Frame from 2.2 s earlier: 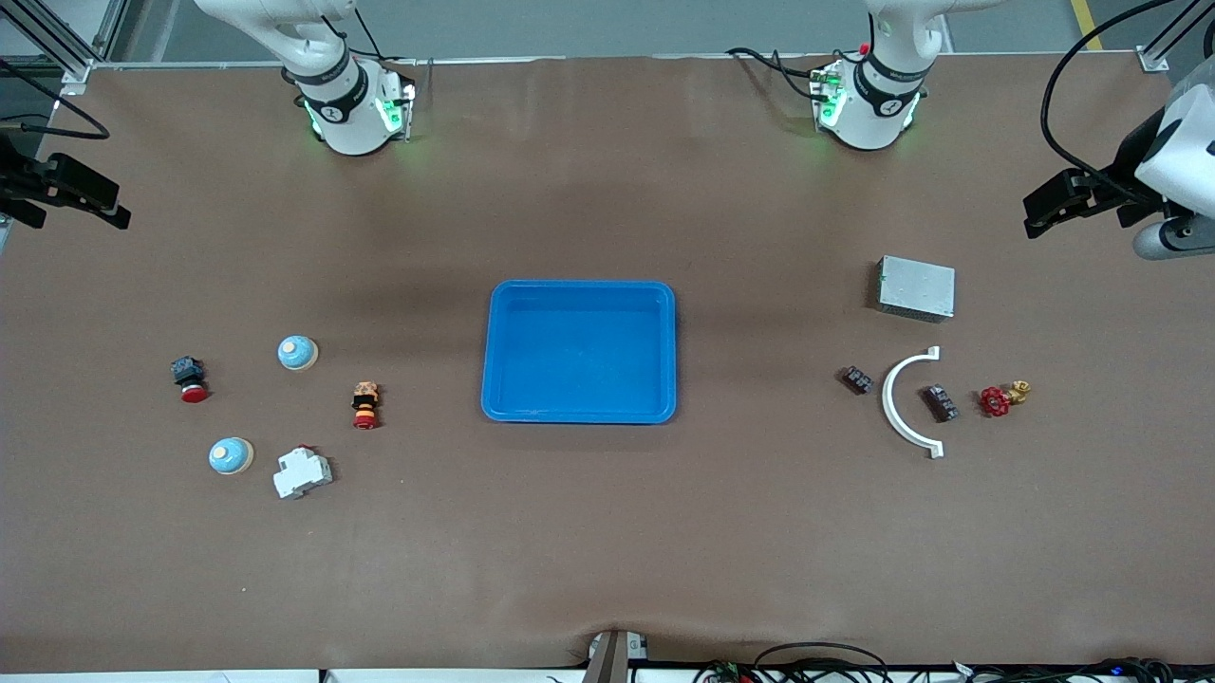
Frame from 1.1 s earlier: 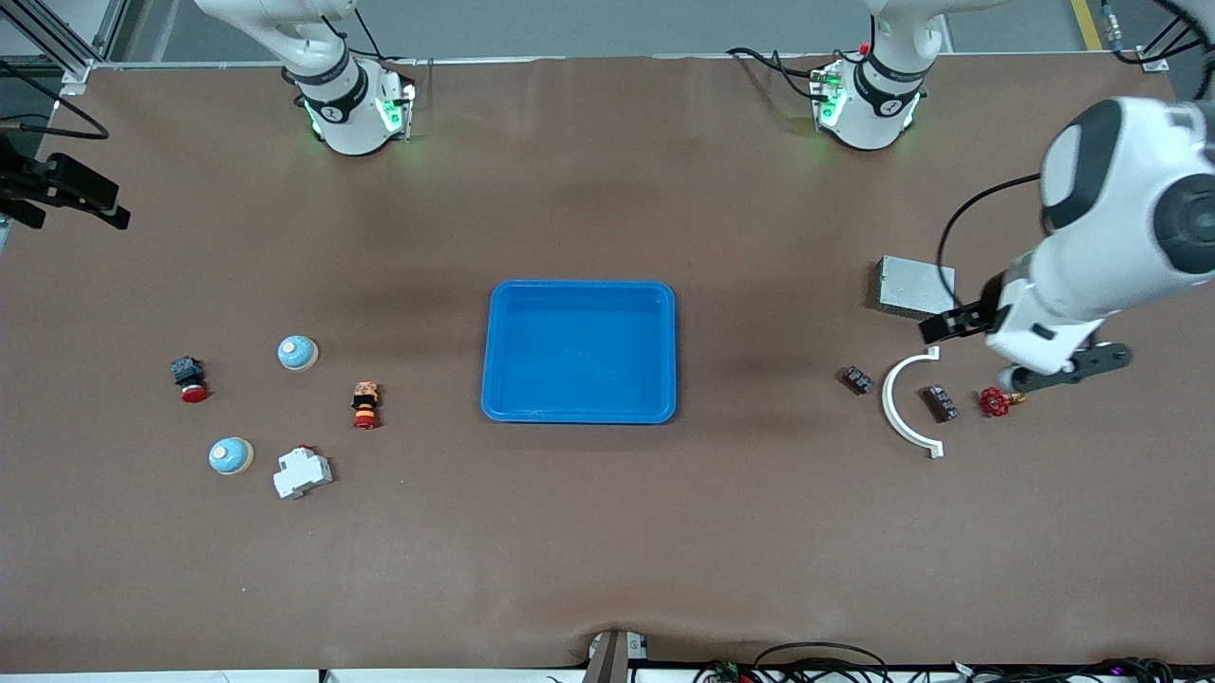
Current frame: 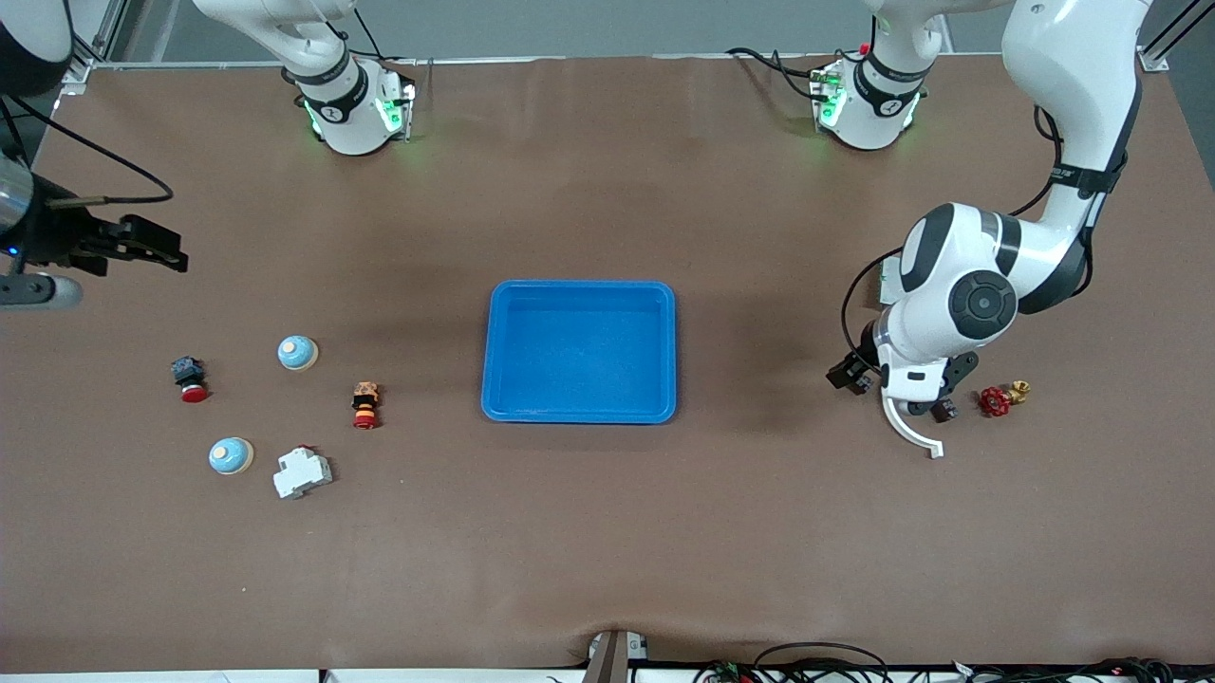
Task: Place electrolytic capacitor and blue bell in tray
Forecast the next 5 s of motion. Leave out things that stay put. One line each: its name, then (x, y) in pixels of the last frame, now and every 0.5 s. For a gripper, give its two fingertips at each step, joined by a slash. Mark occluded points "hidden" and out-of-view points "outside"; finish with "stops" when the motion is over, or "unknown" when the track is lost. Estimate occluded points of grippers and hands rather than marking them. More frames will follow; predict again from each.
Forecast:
robot's left gripper: (835, 373)/(874, 339) (831, 381)/(866, 347) (845, 393)/(876, 358) (837, 395)/(861, 368) (840, 392)/(851, 379) (817, 394)/(827, 380) (812, 394)/(822, 380) (811, 389)/(821, 375) (782, 392)/(791, 377) (693, 364)/(703, 349) (634, 336)/(644, 322)
robot's right gripper: (110, 268)/(183, 264) (147, 290)/(215, 286) (169, 315)/(232, 312) (174, 328)/(234, 323) (210, 338)/(265, 333) (221, 338)/(275, 332) (231, 341)/(283, 334) (246, 349)/(296, 342) (254, 352)/(303, 345) (262, 346)/(311, 338) (270, 350)/(317, 342)

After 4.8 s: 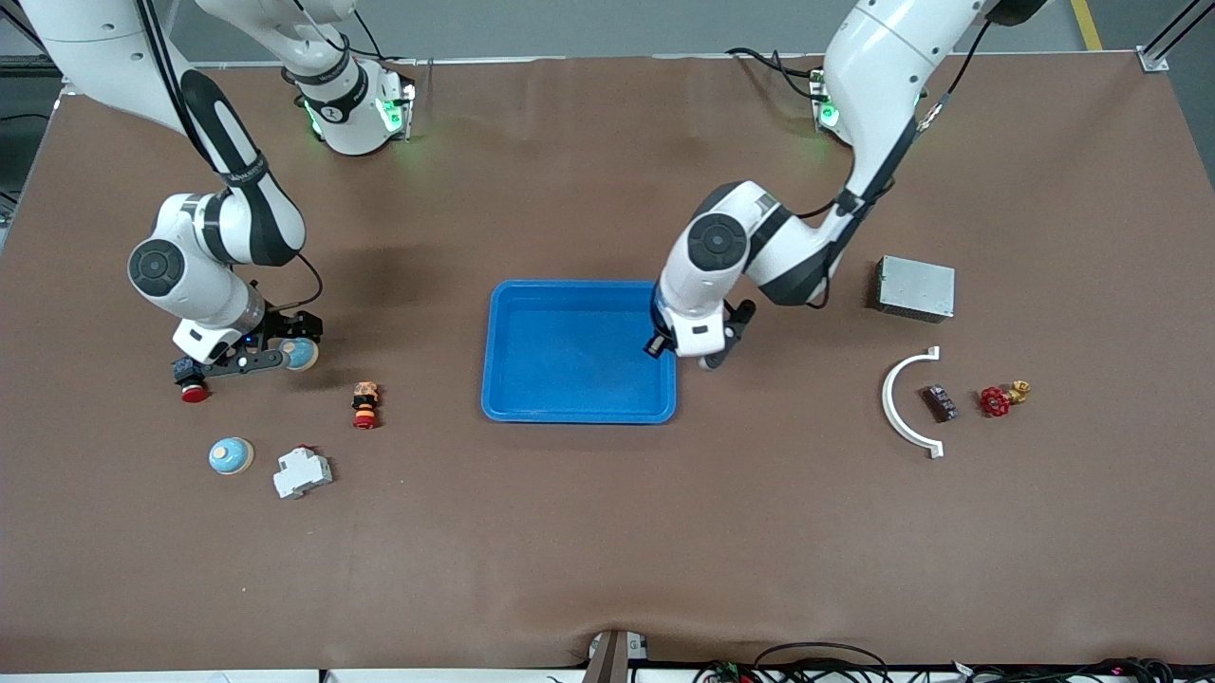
blue bell: (296, 353) (296, 353) (297, 353) (308, 347) (329, 335) (389, 314) (459, 307) (494, 311) (516, 315) (536, 319) (537, 319)
robot's left gripper: (656, 347)/(666, 332) (626, 334)/(637, 319) (626, 357)/(649, 321) (714, 400)/(745, 359) (808, 424)/(839, 381) (855, 422)/(888, 383) (879, 421)/(913, 383) (877, 419)/(912, 381) (873, 410)/(895, 387) (869, 399)/(870, 399) (807, 393)/(807, 393)
robot's right gripper: (267, 346)/(315, 338) (273, 352)/(320, 344) (278, 353)/(319, 345) (284, 354)/(317, 347) (295, 339)/(329, 332) (370, 306)/(406, 309) (443, 296)/(478, 304) (488, 299)/(521, 309) (517, 298)/(548, 308) stops

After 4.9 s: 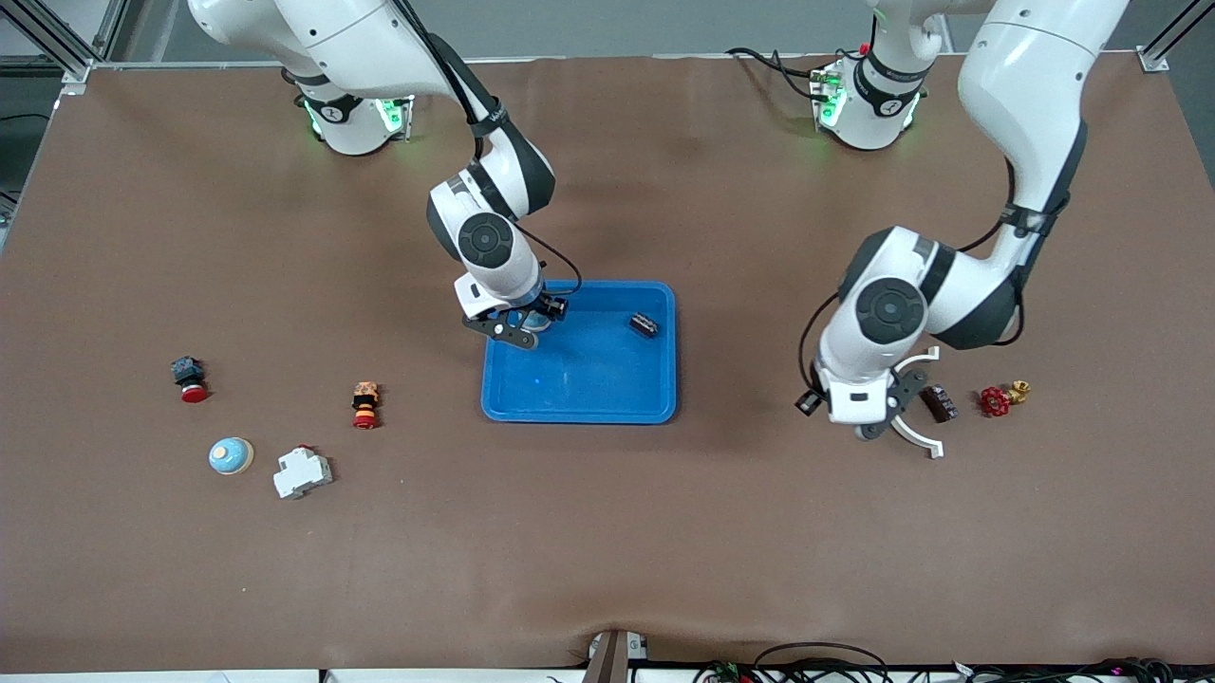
robot's left gripper: (817, 396)/(818, 395) (777, 385)/(778, 384) (865, 400)/(866, 400) (942, 393)/(944, 391) (925, 406)/(955, 385) (927, 404)/(941, 394) (909, 399)/(925, 389) (824, 384)/(838, 372) (700, 377)/(711, 363) (648, 373)/(659, 360) (625, 373)/(638, 360)
robot's right gripper: (522, 303)/(553, 313) (515, 299)/(559, 315) (472, 287)/(521, 301) (365, 309)/(421, 308) (258, 345)/(316, 329) (166, 396)/(226, 367) (170, 430)/(224, 398) (173, 456)/(227, 424) (184, 452)/(233, 420) (198, 447)/(246, 416) (199, 454)/(246, 423)

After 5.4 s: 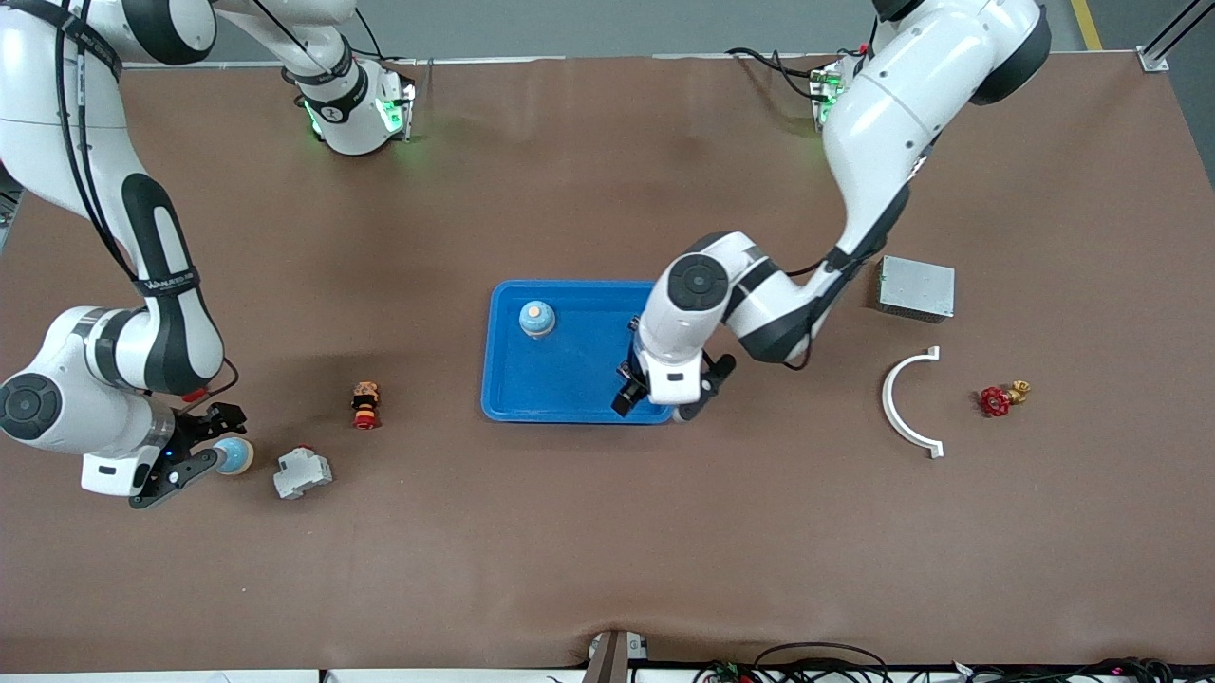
blue bell: (230, 455) (230, 455) (230, 455) (230, 455) (230, 455) (230, 455) (234, 441) (275, 407) (375, 380) (436, 375) (488, 374)
robot's left gripper: (625, 407)/(654, 373) (707, 434)/(747, 396) (816, 408)/(866, 372) (902, 400)/(962, 373) (949, 370)/(1015, 344) (949, 341)/(1021, 322) (1004, 334)/(1080, 324) (1039, 291)/(1118, 283) (1043, 246)/(1125, 238) stops
robot's right gripper: (191, 461)/(240, 430) (199, 455)/(244, 425) (206, 458)/(250, 427) (207, 468)/(251, 437) (212, 470)/(253, 441) (217, 471)/(247, 448) (223, 452)/(251, 428) (252, 413)/(287, 394) (352, 377)/(392, 368) (438, 368)/(477, 365) (488, 367)/(525, 366)

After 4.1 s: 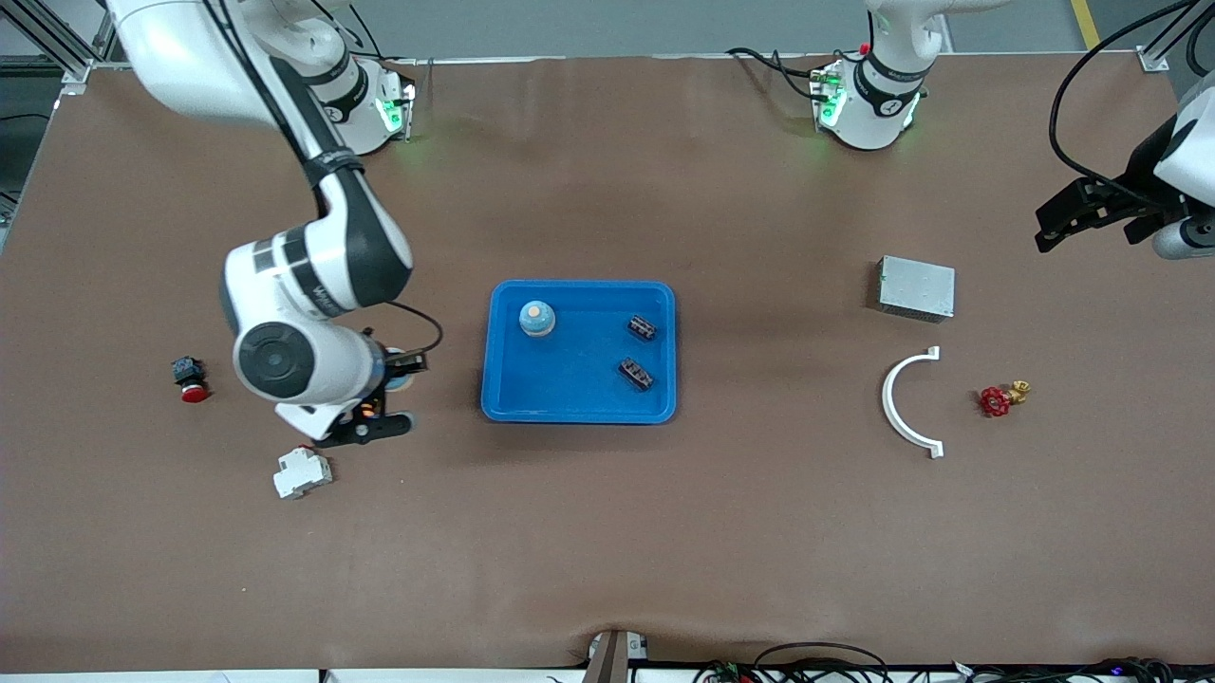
blue bell: (393, 376) (444, 375) (496, 374) (513, 375) (518, 376) stops
robot's right gripper: (370, 373)/(410, 366) (449, 367)/(487, 366) (488, 369)/(524, 368) (494, 370)/(529, 370) (500, 370)/(534, 370) (505, 367)/(539, 367) (494, 362)/(544, 361) (469, 328)/(524, 327) (388, 276)/(449, 271) (210, 276)/(275, 275) (113, 274)/(183, 276)

